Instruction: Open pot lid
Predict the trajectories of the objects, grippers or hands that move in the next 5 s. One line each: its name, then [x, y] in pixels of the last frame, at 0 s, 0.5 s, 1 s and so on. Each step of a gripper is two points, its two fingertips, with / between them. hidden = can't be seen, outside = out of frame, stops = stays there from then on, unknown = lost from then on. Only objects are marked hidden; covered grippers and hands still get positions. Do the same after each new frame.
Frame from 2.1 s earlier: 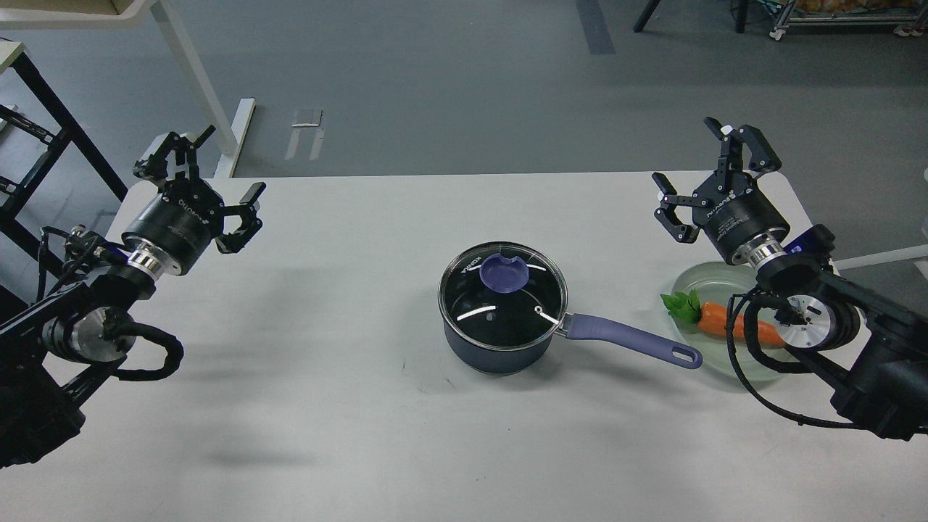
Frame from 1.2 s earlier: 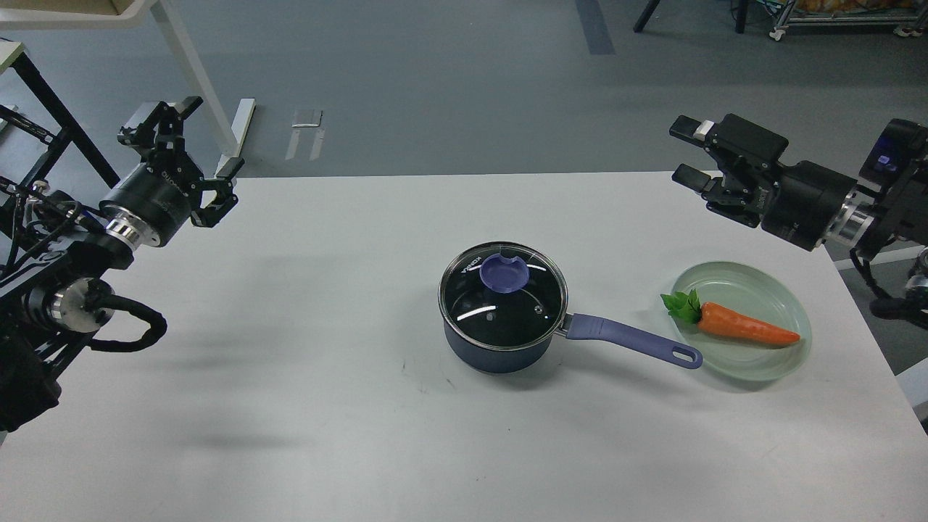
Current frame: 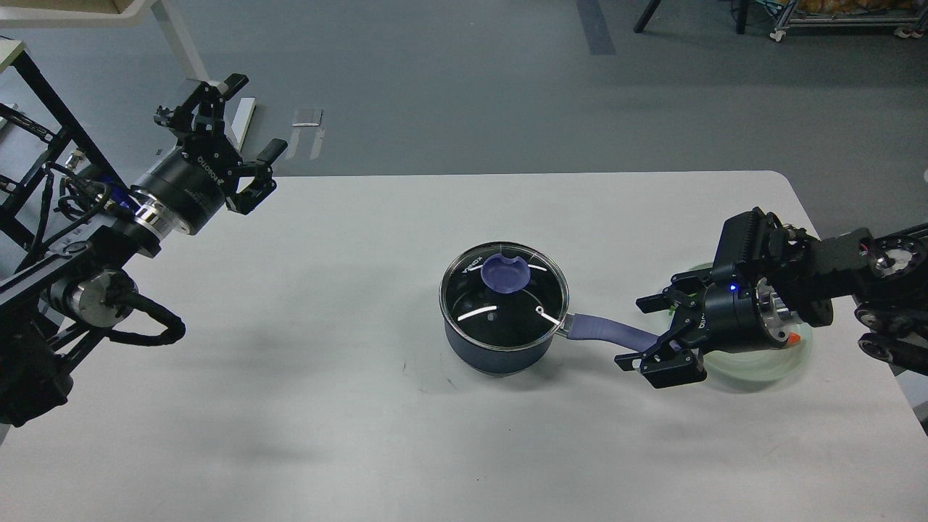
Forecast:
glass pot lid with blue knob: [503, 296] [503, 296] [503, 296] [505, 294] [504, 292] [503, 290] [503, 290] [502, 291] [502, 291] [504, 288] [482, 269]
robot's left gripper: [238, 78]/[276, 137] [241, 76]/[279, 136] [294, 94]/[315, 151] [362, 112]/[363, 158] [433, 133]/[405, 143] [511, 270]/[485, 216] [528, 274]/[502, 221] [535, 282]/[509, 231] [529, 295]/[503, 245] [529, 281]/[516, 255] [500, 255]/[487, 228]
robot's right gripper: [620, 364]/[640, 312] [626, 370]/[638, 338] [629, 357]/[636, 336] stops

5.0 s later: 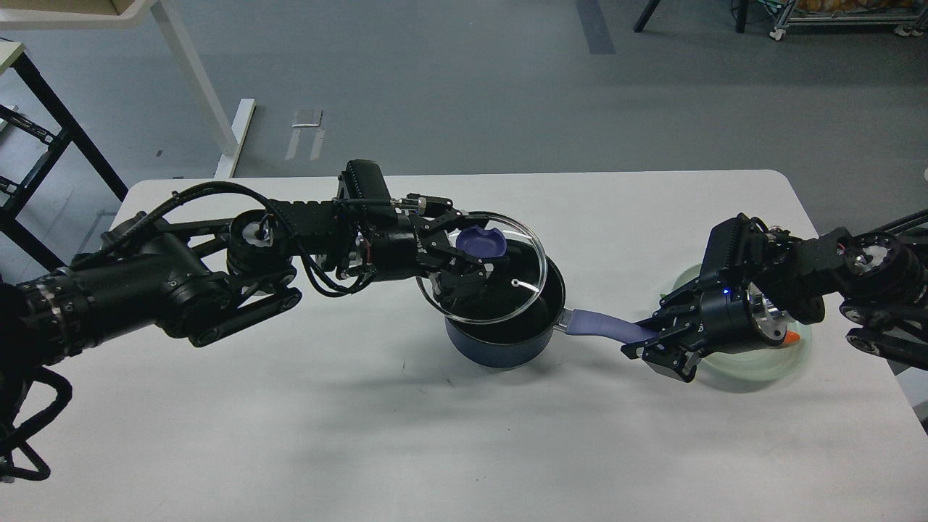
glass pot lid with blue knob: [481, 268] [333, 258] [276, 322] [274, 342] [267, 353] stops
robot's left gripper: [497, 253]/[484, 227] [349, 243]/[332, 220] [291, 305]/[272, 283] [291, 327]/[269, 303] [285, 339]/[258, 311] [283, 346]/[247, 309] [279, 320]/[241, 286] [267, 220]/[227, 213] [200, 66]/[197, 115] [179, 68]/[205, 127] [221, 132]/[260, 184]
robot's right gripper: [628, 352]/[633, 336] [628, 351]/[634, 335] [628, 351]/[633, 335] [628, 351]/[633, 334] [628, 350]/[634, 334] [628, 351]/[633, 334] [626, 352]/[634, 330] [627, 361]/[647, 310] [603, 241]/[636, 211] [630, 100]/[632, 147] [661, 103]/[621, 158]

